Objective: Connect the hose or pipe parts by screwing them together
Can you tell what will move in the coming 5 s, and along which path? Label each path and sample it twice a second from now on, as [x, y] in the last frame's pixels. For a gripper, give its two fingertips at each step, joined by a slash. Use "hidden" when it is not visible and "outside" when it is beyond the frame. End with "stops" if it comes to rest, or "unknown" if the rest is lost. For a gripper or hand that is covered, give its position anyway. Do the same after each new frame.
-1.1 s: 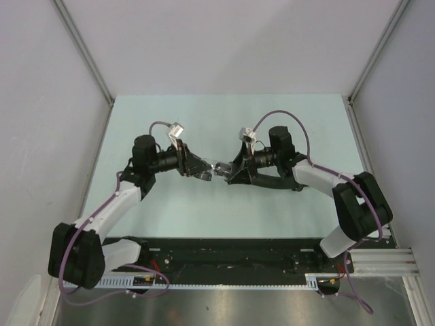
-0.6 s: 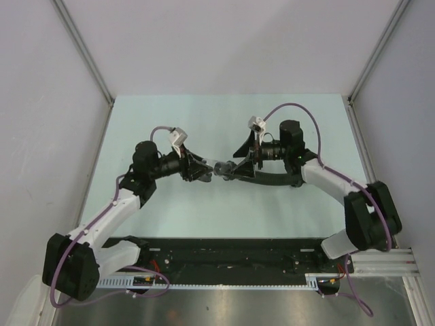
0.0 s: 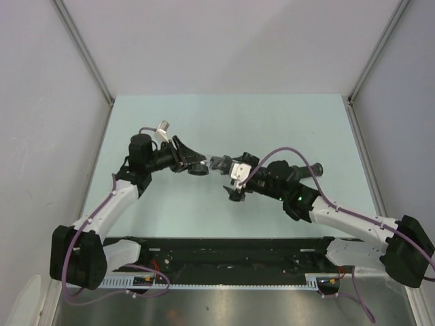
dark corrugated hose: [266, 170] [268, 168] [267, 167] [258, 173] [259, 176] [261, 173] [265, 172] [268, 174] [264, 176] stops
robot's left gripper: [201, 161]/[205, 157] [201, 161]/[203, 154] [202, 163]/[205, 157] [206, 160]/[211, 164] [204, 160]/[210, 166] [197, 157]/[202, 158] [197, 162]/[200, 157] [199, 164]/[201, 157] [199, 158]/[202, 156] [209, 159]/[213, 168] [210, 160]/[215, 168]
robot's right gripper: [224, 185]/[232, 159] [222, 172]/[229, 152] [222, 172]/[226, 153] [225, 178]/[226, 163] [227, 180]/[228, 164] [228, 174]/[238, 150] [221, 182]/[229, 156] [220, 178]/[226, 156] [220, 173]/[224, 156] [231, 178]/[228, 167] [232, 169]/[235, 150]

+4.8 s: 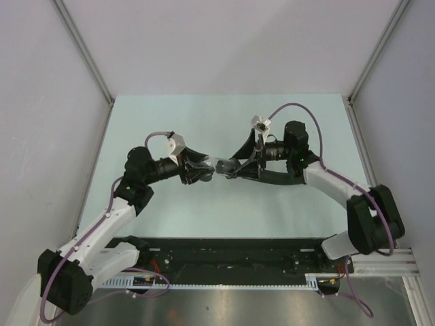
dark corrugated hose: [260, 175] [265, 174] [270, 174] [273, 175] [267, 180] [267, 178] [253, 160] [244, 148] [240, 142] stops
clear elbow fitting with grey nut: [207, 168] [207, 164] [205, 163] [205, 165] [209, 169] [209, 171] [198, 166] [196, 165] [195, 176] [196, 179] [196, 179]
robot's left gripper: [210, 158]/[214, 167] [209, 158]/[213, 160] [205, 156]/[209, 153] [207, 160]/[210, 155] [209, 163]/[213, 164] [208, 163]/[212, 172] [197, 156]/[202, 160] [193, 160]/[198, 159] [183, 161]/[197, 157] [181, 145]/[197, 147] [188, 150]/[203, 162]
robot's right gripper: [232, 174]/[232, 158] [224, 177]/[232, 152] [225, 180]/[233, 153] [226, 173]/[231, 156] [228, 182]/[231, 166] [230, 179]/[227, 169] [238, 158]/[243, 148] [248, 148]/[265, 137] [263, 153]/[286, 153] [281, 147]/[305, 150] [280, 147]/[304, 149]

